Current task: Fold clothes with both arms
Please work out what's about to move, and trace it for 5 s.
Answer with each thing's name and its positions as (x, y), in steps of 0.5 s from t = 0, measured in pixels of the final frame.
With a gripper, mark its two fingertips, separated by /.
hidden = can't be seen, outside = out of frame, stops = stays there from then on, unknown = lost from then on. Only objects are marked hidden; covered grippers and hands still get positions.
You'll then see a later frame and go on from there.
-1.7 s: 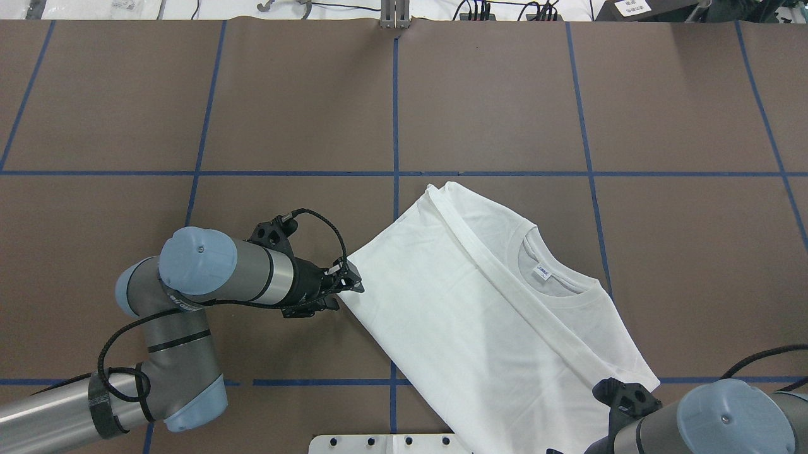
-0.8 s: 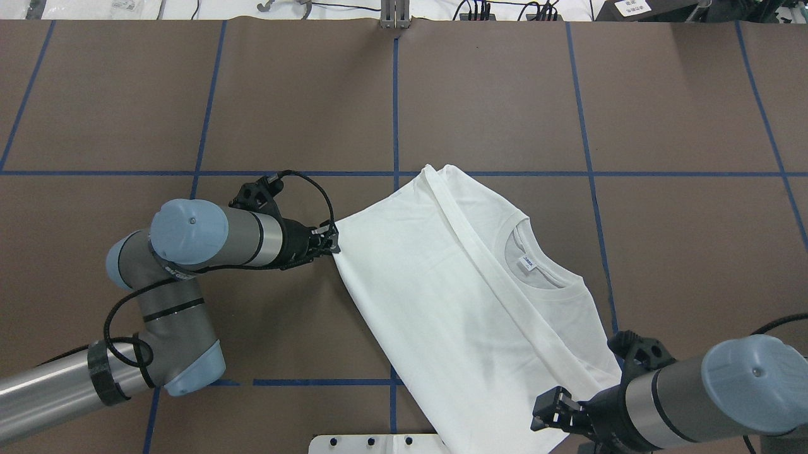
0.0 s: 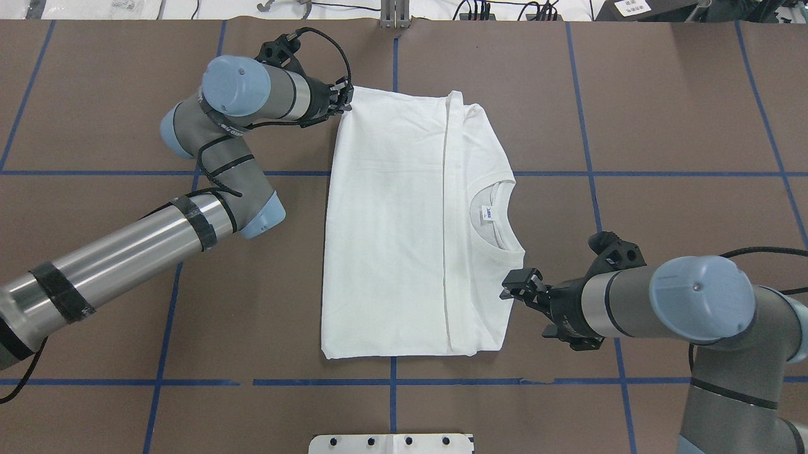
robot's left gripper: (346, 109)/(348, 108) (325, 108)/(345, 95) (298, 116)/(317, 102) (289, 122)/(308, 108) (285, 127)/(304, 113) stops
robot's right gripper: (504, 297)/(543, 332) (471, 301)/(518, 324) (455, 329)/(506, 329) (443, 338)/(491, 322) (446, 343)/(491, 322) (457, 344)/(501, 321) (495, 333)/(538, 308) (530, 337)/(576, 312) (489, 322)/(542, 322) (458, 317)/(497, 351) (459, 330)/(487, 372)

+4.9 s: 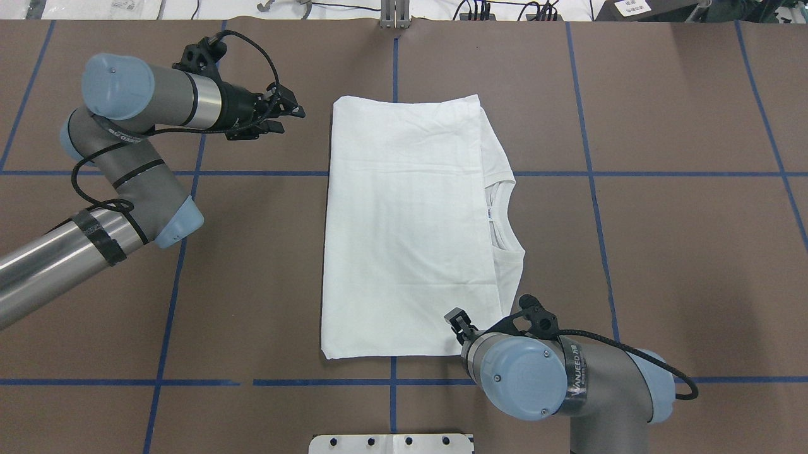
white t-shirt: (414, 227) (414, 227) (414, 227) (414, 227) (414, 227) (414, 227) (414, 227) (414, 227) (414, 230) (413, 244) (410, 265)
robot's left gripper: (284, 128)/(303, 114) (283, 128)/(302, 114) (281, 130)/(301, 116) (303, 166)/(322, 149) (304, 256)/(324, 239) (319, 330)/(341, 311) (318, 350)/(339, 333) (329, 353)/(337, 346) (338, 357)/(339, 356) (345, 375)/(345, 374) (346, 393)/(346, 393)
robot's right gripper: (458, 328)/(488, 369) (464, 335)/(489, 373) (471, 329)/(490, 359) (482, 331)/(483, 333) (482, 321)/(483, 322) (480, 319)/(481, 320) (479, 319)/(480, 321) (479, 320)/(480, 321) (480, 320)/(481, 321) (474, 335)/(475, 337) (480, 366)/(481, 368)

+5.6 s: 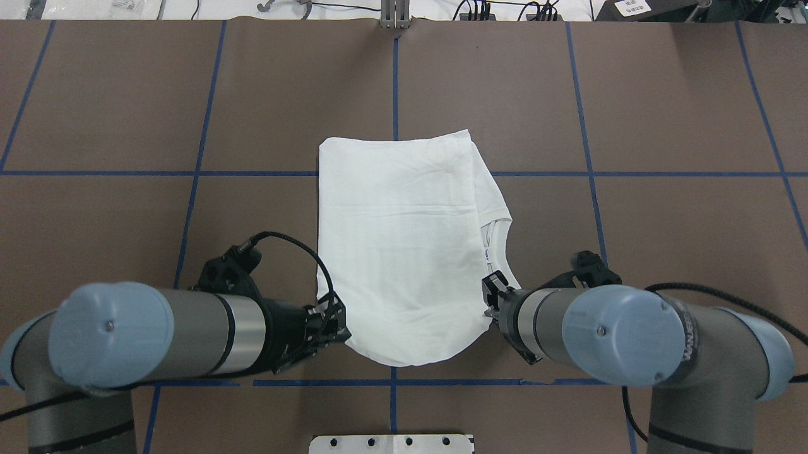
white t-shirt: (409, 247) (410, 226) (410, 210) (410, 205) stops
robot's left gripper: (335, 249)/(335, 249) (330, 182)/(331, 181) (328, 157)/(329, 156) (316, 143)/(327, 135) (277, 114)/(300, 101) (211, 109)/(236, 106) (74, 85)/(99, 92) outside outside outside outside
robot's right gripper: (493, 257)/(494, 259) (480, 198)/(481, 200) (463, 171)/(464, 172) (457, 149)/(464, 156) (501, 112)/(536, 133) (599, 113)/(644, 124) (750, 115)/(797, 113) outside outside outside outside

